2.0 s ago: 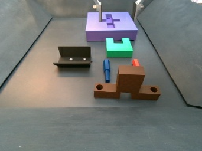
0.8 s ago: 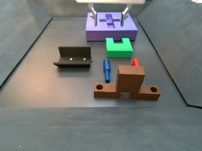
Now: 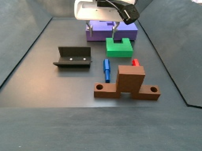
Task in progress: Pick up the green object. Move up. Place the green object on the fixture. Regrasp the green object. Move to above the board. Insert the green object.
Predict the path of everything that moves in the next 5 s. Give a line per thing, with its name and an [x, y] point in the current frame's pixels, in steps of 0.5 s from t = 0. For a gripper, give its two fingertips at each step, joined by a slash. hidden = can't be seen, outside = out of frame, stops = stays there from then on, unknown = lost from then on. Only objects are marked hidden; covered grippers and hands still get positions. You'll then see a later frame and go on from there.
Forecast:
green U-shaped block: [119, 48] [119, 48] [119, 48] [117, 48] [117, 48] [116, 47] [116, 45] [114, 38] [109, 26] [101, 12] [94, 13]
gripper: [91, 35]/[111, 37] [96, 38]/[116, 39] [97, 42]/[115, 43] [103, 43]/[111, 43] [102, 42]/[111, 42] [102, 42]/[110, 42] [101, 39]/[110, 40] [102, 31]/[111, 32] [91, 20]/[100, 21] outside [77, 3]/[88, 2]

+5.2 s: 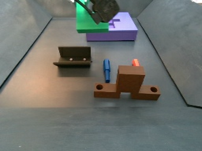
green U-shaped block: [92, 17] [86, 32] [79, 43] [74, 47] [73, 50] stops
gripper: [75, 6]/[86, 6] [69, 21]/[80, 21] [62, 34]/[73, 34] [57, 35]/[68, 36] [50, 37]/[73, 39] [49, 30]/[73, 32] [47, 27]/[72, 30] [39, 24]/[65, 27] [45, 27]/[68, 28] [48, 34]/[71, 34] [51, 41]/[74, 40]

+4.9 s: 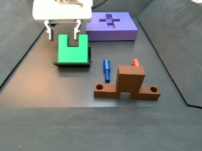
green U-shaped block: [73, 49] [73, 49] [73, 49] [73, 48] [74, 48] [75, 48] [71, 27] [68, 11] hidden hidden hidden
gripper: [51, 40]/[74, 40] [52, 41]/[74, 40] [52, 44]/[75, 43] [59, 43]/[69, 43] [59, 43]/[69, 43] [60, 42]/[70, 42] [56, 29]/[67, 28] outside outside outside outside

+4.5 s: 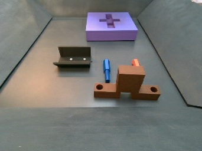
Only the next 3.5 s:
green U-shaped block: hidden hidden hidden hidden [110, 2] [111, 8] [111, 12] [111, 16]
gripper: outside outside outside outside outside [99, 0]/[107, 0] [99, 6]/[107, 6] [99, 11]/[106, 11]

